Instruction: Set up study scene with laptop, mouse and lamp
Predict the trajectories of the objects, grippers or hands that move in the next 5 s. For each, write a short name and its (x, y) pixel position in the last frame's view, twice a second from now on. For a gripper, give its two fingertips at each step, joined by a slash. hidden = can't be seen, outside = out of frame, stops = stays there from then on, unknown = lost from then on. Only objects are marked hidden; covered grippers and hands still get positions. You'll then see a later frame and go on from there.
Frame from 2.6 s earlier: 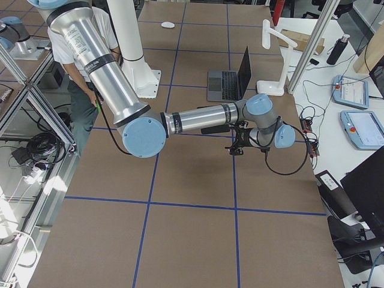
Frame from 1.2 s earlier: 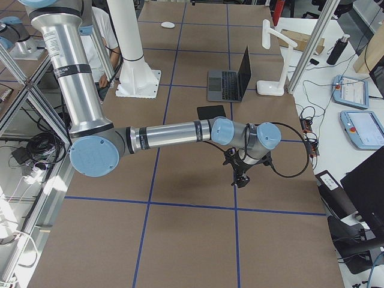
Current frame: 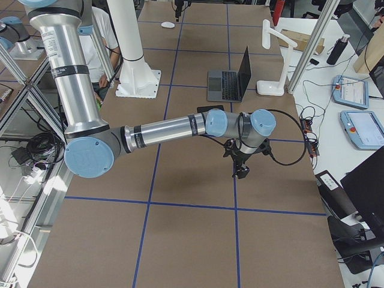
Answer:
white computer mouse: (168, 25) (168, 25) (168, 25) (168, 25) (168, 25) (168, 25) (168, 25) (168, 25) (170, 28) (174, 32) (179, 37)
robot's left gripper: (180, 18)/(178, 23) (177, 22)/(174, 27) (175, 23)/(171, 28) (173, 23)/(169, 28) (171, 24)/(167, 29) (170, 24)/(166, 29) (169, 24)/(166, 29) (169, 25)/(166, 29) (169, 27)/(166, 29) (172, 32)/(170, 34) (179, 35)/(177, 37)

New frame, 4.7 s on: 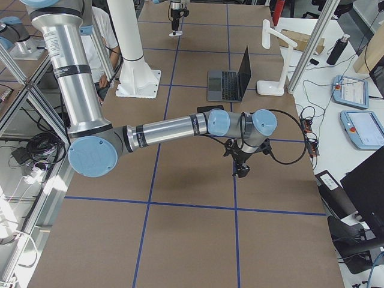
white computer mouse: (176, 34) (182, 40) (188, 47) (195, 54) (204, 70) (212, 85) (212, 94) (213, 102) (212, 109) (210, 111) (208, 114)
robot's left gripper: (176, 35)/(174, 36) (181, 37)/(179, 38) (188, 46)/(186, 48) (195, 54)/(193, 57) (204, 68)/(203, 72) (214, 86)/(214, 92) (217, 99)/(218, 106) (213, 105)/(213, 112) (209, 107)/(210, 114) stops

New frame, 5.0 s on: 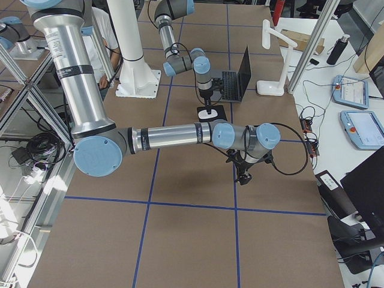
robot's left gripper: (209, 106)/(210, 114) (214, 98)/(216, 108) (215, 69)/(214, 78) (217, 36)/(214, 44) (220, 11)/(215, 17) outside/(218, 4) stops
robot's right gripper: (228, 163)/(236, 181) (230, 161)/(238, 179) (233, 158)/(242, 176) (236, 156)/(245, 174) (238, 156)/(246, 174) (240, 158)/(248, 176) (236, 157)/(245, 175) (227, 167)/(235, 185) (224, 175)/(232, 194) (225, 173)/(233, 192) (224, 172)/(232, 190)

